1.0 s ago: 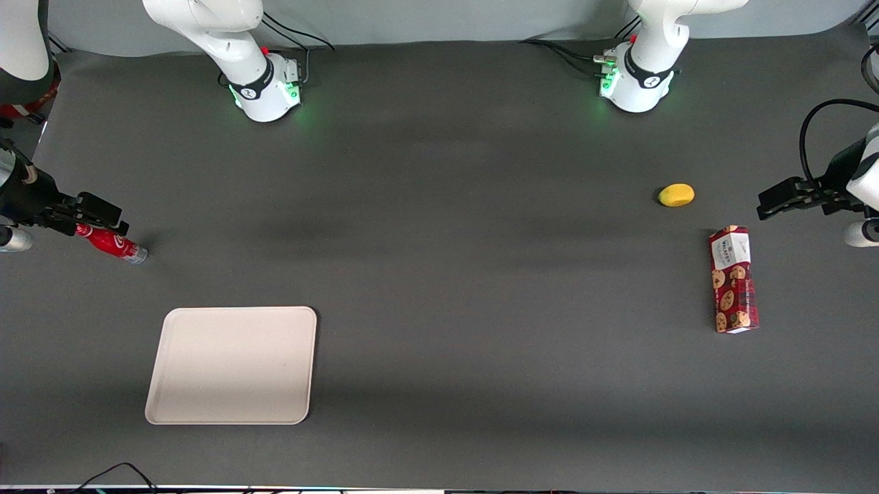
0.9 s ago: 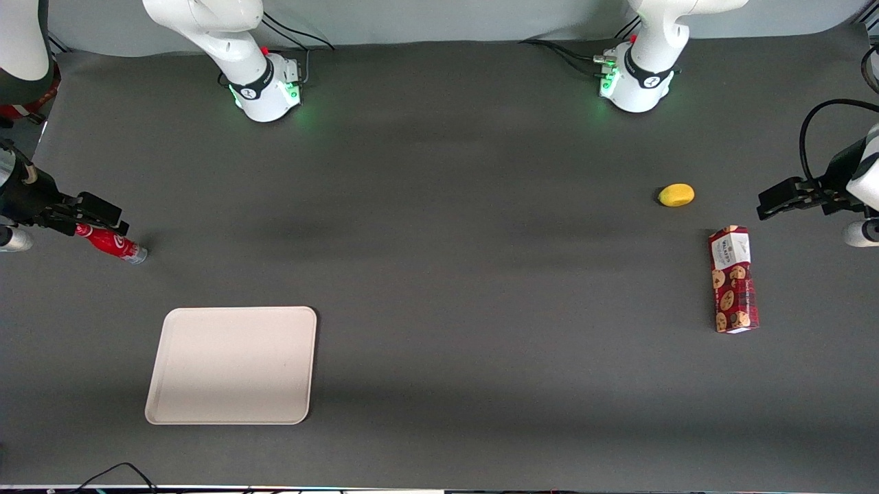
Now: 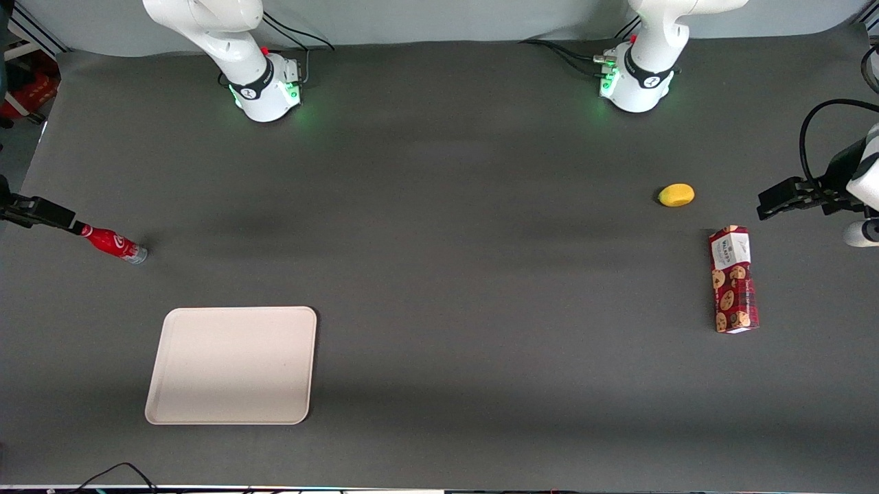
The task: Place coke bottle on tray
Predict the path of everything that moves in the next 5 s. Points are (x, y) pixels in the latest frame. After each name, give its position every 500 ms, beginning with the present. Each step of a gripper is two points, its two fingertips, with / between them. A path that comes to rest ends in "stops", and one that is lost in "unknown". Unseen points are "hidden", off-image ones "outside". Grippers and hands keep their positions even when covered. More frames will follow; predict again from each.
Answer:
red coke bottle: (114, 244) (114, 244) (114, 244) (114, 244) (114, 244) (114, 244) (107, 245) (70, 243) (25, 243) (47, 277) (110, 332)
gripper: (35, 224)/(80, 230) (33, 236)/(74, 240) (60, 231)/(97, 235) (68, 231)/(104, 234) (73, 232)/(109, 236) (87, 235)/(104, 237) (84, 236)/(98, 238) (33, 221)/(48, 223) outside (4, 271)/(24, 274) (83, 332)/(99, 335)

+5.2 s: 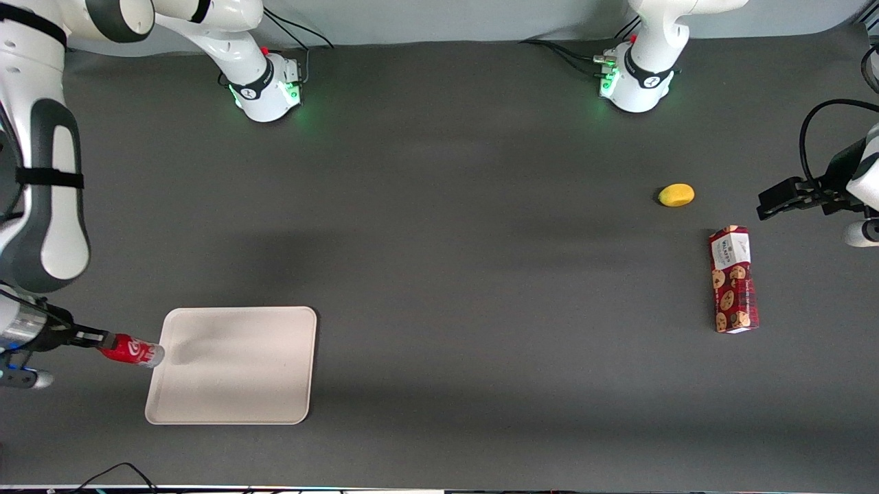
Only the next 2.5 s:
red coke bottle: (130, 350) (153, 358) stops
gripper: (100, 343)/(116, 345) (123, 352)/(138, 354) (128, 355)/(146, 358) (103, 361)/(145, 365) (59, 297)/(106, 300) (37, 213)/(86, 214)

